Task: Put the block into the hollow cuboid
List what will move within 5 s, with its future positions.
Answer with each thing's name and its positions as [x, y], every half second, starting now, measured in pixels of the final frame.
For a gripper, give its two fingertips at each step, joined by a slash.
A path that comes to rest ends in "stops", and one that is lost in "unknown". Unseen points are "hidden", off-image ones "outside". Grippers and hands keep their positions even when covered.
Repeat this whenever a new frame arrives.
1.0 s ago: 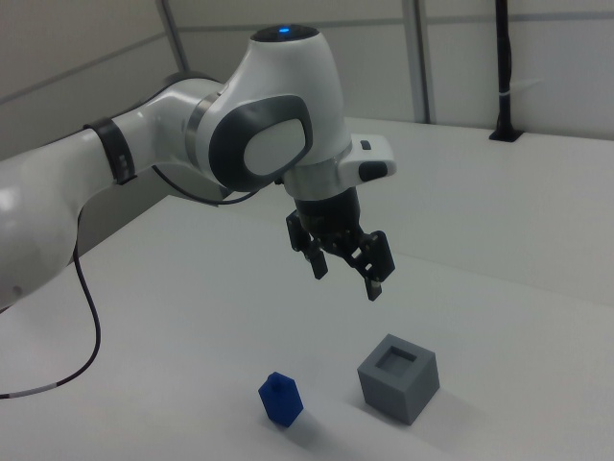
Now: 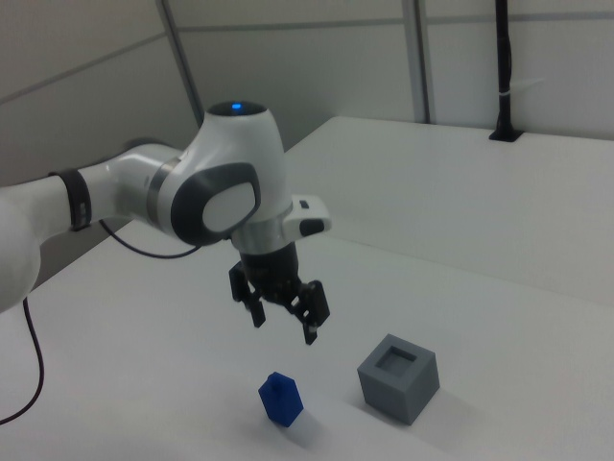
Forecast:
blue block: [281, 400] [281, 400] [281, 400] [296, 381] [322, 348] [347, 316] [377, 341] [397, 343] [397, 344] stops
gripper: [311, 340]/[263, 326] [299, 372]/[252, 359] [299, 389]/[252, 379] [294, 402]/[255, 396] [304, 380]/[279, 376] [353, 327]/[327, 320] [381, 349]/[355, 339] [402, 353]/[375, 343] stops

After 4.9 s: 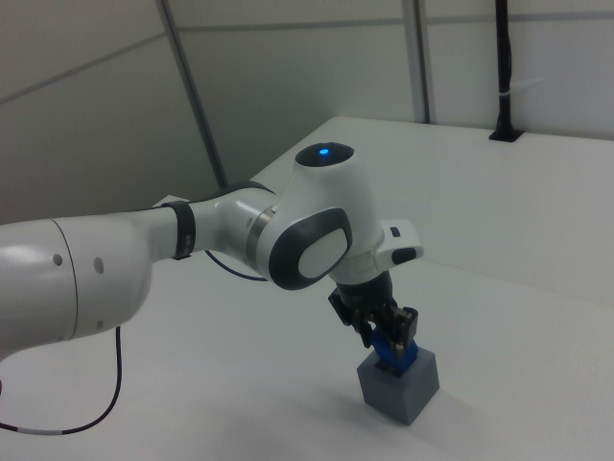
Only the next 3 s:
blue block: [394, 345] [388, 353] [384, 357] stops
gripper: [399, 354]/[373, 345] [389, 365]/[363, 355] [392, 367]/[357, 355] [397, 322]/[348, 308] [369, 295]/[318, 281] stops

